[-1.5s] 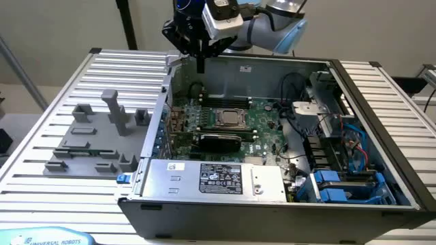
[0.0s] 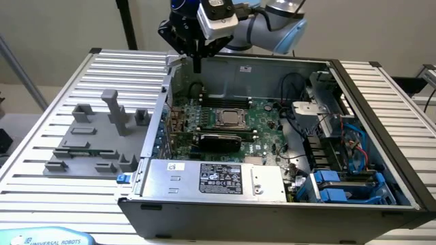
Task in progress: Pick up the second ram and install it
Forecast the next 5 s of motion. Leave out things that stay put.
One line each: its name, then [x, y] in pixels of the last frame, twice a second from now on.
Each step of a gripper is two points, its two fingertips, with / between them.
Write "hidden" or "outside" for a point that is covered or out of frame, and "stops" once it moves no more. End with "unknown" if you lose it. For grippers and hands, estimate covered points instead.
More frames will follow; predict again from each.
gripper: [199, 70]/[199, 70] [188, 71]/[187, 71] [176, 71]/[176, 71] [164, 72]/[164, 72] [152, 73]/[152, 73] [140, 74]/[140, 74] [127, 75]/[127, 75] [115, 77]/[115, 77] [103, 79]/[103, 79] [91, 81]/[91, 81] [79, 85]/[79, 85]

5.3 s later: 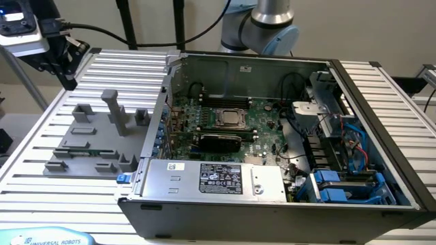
gripper: [73, 87]/[73, 87] [67, 93]/[66, 93] [62, 97]/[61, 97] [61, 97]/[61, 97] [61, 97]/[61, 97] [62, 97]/[61, 97] [62, 98]/[62, 98] [63, 99]/[62, 99] [63, 101]/[63, 101] stops

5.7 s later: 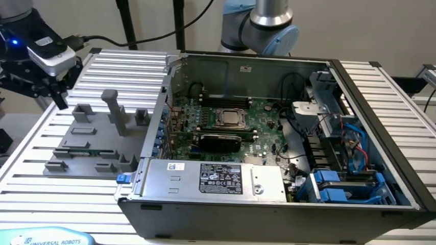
gripper: [65, 106]/[64, 106] [65, 108]/[65, 108] [66, 110]/[66, 110] [66, 111]/[66, 111] [67, 113]/[67, 113] [67, 115]/[67, 115] [68, 116]/[68, 116] [68, 118]/[68, 118] [69, 119]/[69, 120] [70, 121]/[70, 121] [72, 123]/[71, 123]

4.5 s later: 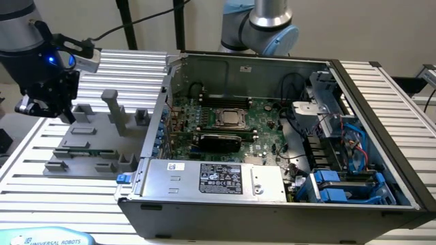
gripper: [70, 121]/[70, 121] [72, 123]/[71, 123] [72, 125]/[72, 125] [73, 127]/[73, 127] [75, 129]/[75, 129] [78, 128]/[74, 135] [80, 129]/[76, 139] [82, 132]/[78, 142] [84, 135]/[80, 145] [86, 138]/[82, 148] [88, 141]/[83, 151]

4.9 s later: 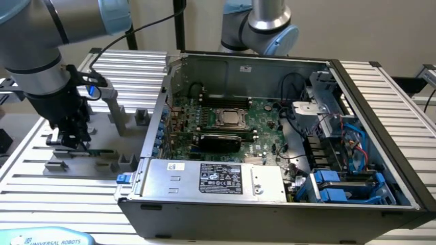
gripper: [87, 141]/[83, 150] [89, 143]/[85, 153] [91, 145]/[87, 155] [91, 147]/[87, 156] stops

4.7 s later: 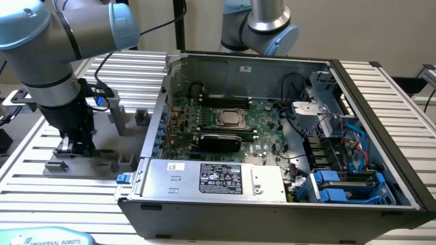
green RAM stick: [86, 152] [86, 152] [86, 152] [86, 152] [86, 152] [86, 152] [85, 151] [83, 148] [79, 142] [75, 135] [72, 130]
gripper: [91, 150]/[89, 156] [91, 151]/[90, 154] [90, 152]/[90, 153] [90, 152]/[90, 154] [90, 152]/[90, 154] [90, 152]/[90, 154] [90, 151]/[89, 153] [87, 148]/[87, 149] [84, 142]/[83, 143] [80, 135]/[79, 137] [76, 129]/[75, 130]

